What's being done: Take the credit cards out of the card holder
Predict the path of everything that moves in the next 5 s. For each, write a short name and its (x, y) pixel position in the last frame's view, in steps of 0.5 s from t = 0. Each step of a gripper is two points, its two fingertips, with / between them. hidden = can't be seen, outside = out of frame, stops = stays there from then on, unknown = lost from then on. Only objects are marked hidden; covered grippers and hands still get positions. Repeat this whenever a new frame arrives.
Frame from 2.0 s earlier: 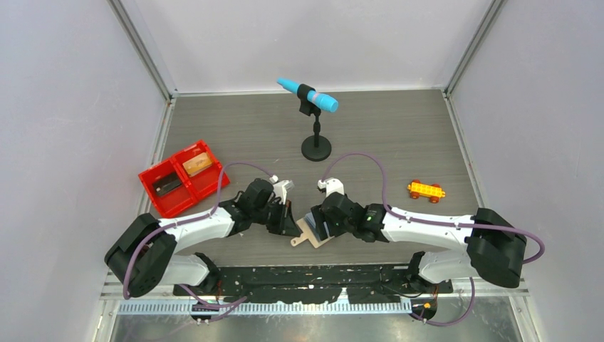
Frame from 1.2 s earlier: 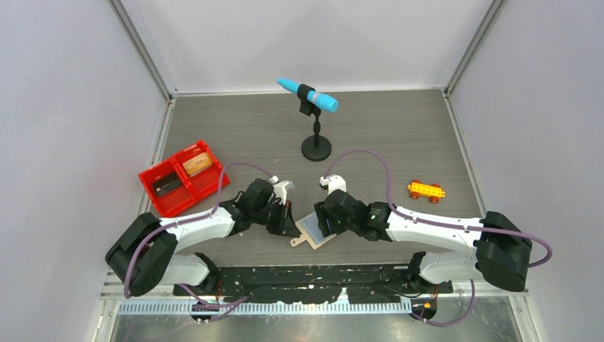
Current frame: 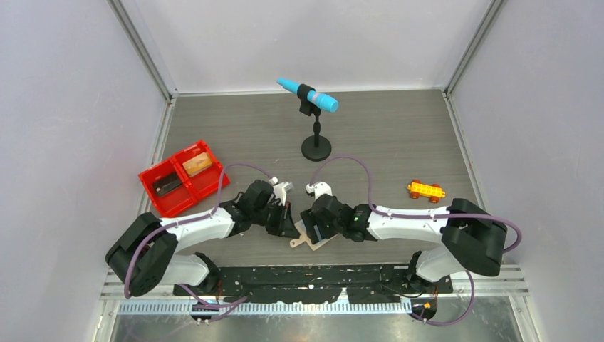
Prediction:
beige card holder with blue sleeves: (319, 226) (319, 226) (319, 226) (319, 226) (319, 226) (319, 226) (319, 226) (315, 228) (306, 247) stops
black credit card: hidden hidden hidden hidden hidden hidden (329, 220) (325, 223) (315, 242) stops
robot's left gripper: (298, 235)/(299, 235) (298, 236)/(299, 236) (298, 236)/(299, 236) (299, 235)/(299, 235) (299, 235)/(299, 235) (298, 236)/(299, 236) (292, 232)/(294, 232) (294, 224)/(299, 224) (301, 223)/(305, 223) (296, 231)/(300, 231) (275, 253)/(283, 254)
robot's right gripper: (308, 234)/(327, 224) (313, 231)/(329, 223) (315, 229)/(332, 221) (320, 224)/(337, 216) (324, 220)/(341, 213) (330, 221)/(347, 214) (334, 215)/(350, 211) (330, 218)/(340, 215) (321, 238)/(330, 236) (320, 233)/(328, 230) (319, 233)/(327, 230)

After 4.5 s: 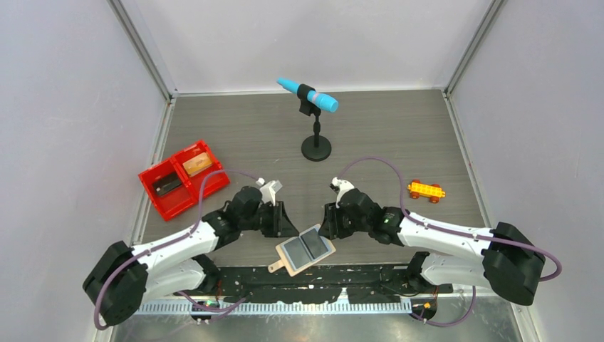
beige card holder with blue sleeves: (305, 249) (305, 249) (305, 249) (307, 248) (308, 239) stops
robot's left gripper: (295, 233)/(299, 233) (273, 254)/(280, 255) (268, 266)/(275, 266) (275, 263)/(275, 263) (277, 238)/(278, 238) (265, 197)/(276, 196) (283, 221)/(289, 220) (303, 234)/(308, 234) (303, 234)/(308, 234) (305, 236)/(309, 235) (309, 238)/(311, 238)

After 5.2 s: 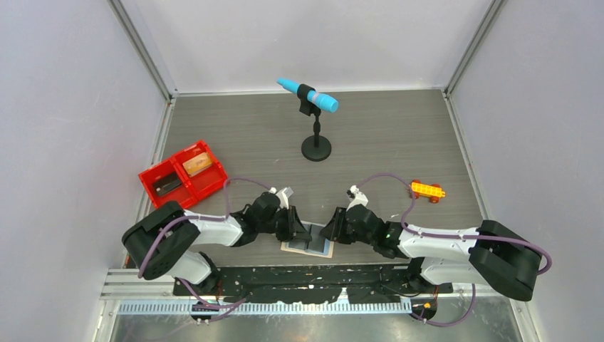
black credit card: (317, 239) (318, 239) (318, 237) (317, 236) (316, 235) (316, 235) (316, 235) (314, 231) (305, 217) (299, 211) (297, 211)
robot's left gripper: (309, 238)/(311, 237) (312, 237)/(312, 237) (311, 233)/(312, 232) (310, 232)/(311, 231) (310, 232)/(311, 231) (310, 232)/(311, 231) (309, 232)/(310, 231) (307, 231)/(307, 231) (297, 212)/(297, 212) (292, 210)/(293, 210) (290, 211)/(291, 210)
robot's right gripper: (321, 232)/(328, 233) (322, 232)/(328, 233) (322, 232)/(329, 233) (322, 232)/(329, 233) (323, 232)/(329, 233) (323, 232)/(329, 233) (323, 232)/(330, 233) (325, 232)/(332, 232) (329, 217)/(339, 216) (320, 207)/(329, 196) (310, 219)/(316, 198)

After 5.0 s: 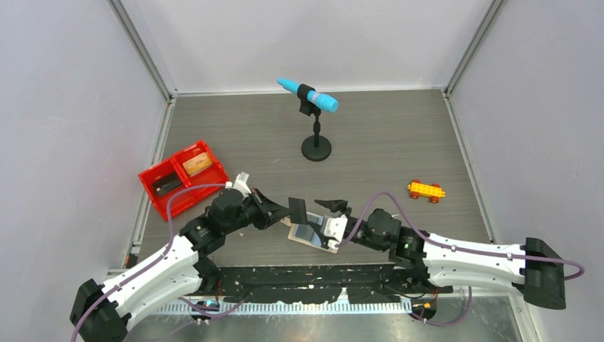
black credit card: (297, 211) (297, 209) (298, 209) (306, 205) (314, 204) (310, 224) (302, 241) (301, 244) (305, 231) (311, 217) (310, 223)
robot's left gripper: (290, 211)/(290, 210) (289, 210)/(289, 210) (290, 209)/(291, 206) (285, 210)/(291, 206) (281, 211)/(289, 210) (294, 207)/(300, 213) (300, 226)/(304, 233) (302, 229)/(302, 230) (304, 214)/(304, 214) (302, 201)/(302, 201) (292, 204)/(298, 205)
robot's right gripper: (309, 222)/(314, 201) (303, 228)/(305, 212) (304, 214)/(304, 213) (311, 212)/(311, 211) (328, 200)/(329, 199) (320, 230)/(320, 229) (312, 239)/(312, 238) (309, 240)/(310, 231) (310, 226)/(318, 214) (315, 213)/(316, 212) (315, 225)/(315, 224)

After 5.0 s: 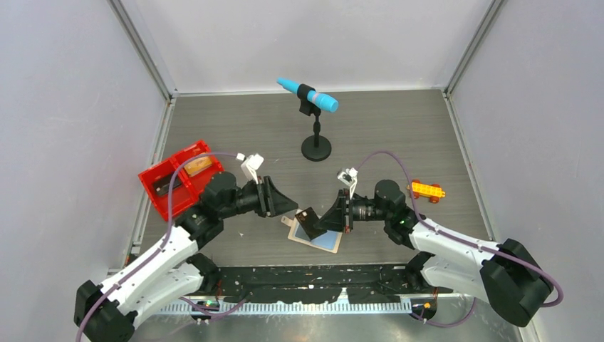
black credit card: (311, 223) (310, 228) (309, 231) (294, 213) (257, 180) (197, 164) (174, 172) (169, 179) stops
robot's left gripper: (292, 204)/(298, 204) (295, 219)/(300, 221) (299, 223)/(301, 224) (298, 217)/(298, 217) (247, 175)/(247, 175) (186, 162)/(187, 161) (166, 171)/(167, 170) (156, 173)/(157, 173) stops
robot's right gripper: (315, 225)/(315, 224) (313, 229)/(313, 228) (312, 231)/(312, 231) (311, 233)/(315, 222) (322, 214)/(336, 200) (330, 212)/(347, 202) (334, 213)/(351, 202) stops

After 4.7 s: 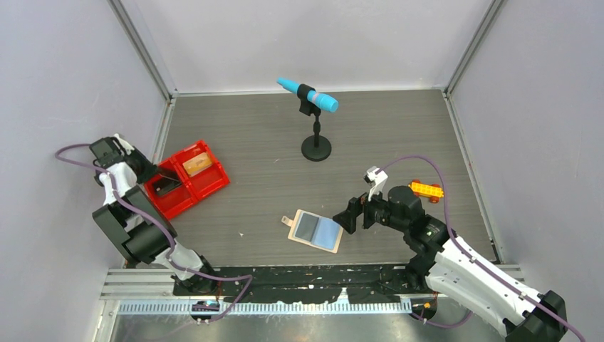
robot's left gripper: (159, 171)/(160, 170) (160, 171)/(161, 170) (155, 169)/(160, 164) (152, 163)/(156, 157) (179, 148)/(183, 143) (258, 184)/(264, 182) (284, 222)/(291, 222) (286, 223)/(293, 223) (297, 224)/(302, 223) (307, 232)/(309, 231) (312, 229)/(312, 229)
robot's right gripper: (334, 217)/(352, 205) (333, 218)/(351, 205) (334, 212)/(354, 202) (339, 206)/(360, 197) (342, 207)/(361, 203) (343, 213)/(360, 210) (345, 220)/(361, 219) (344, 221)/(360, 220) (342, 221)/(358, 220) (338, 225)/(355, 224) (335, 225)/(352, 224)

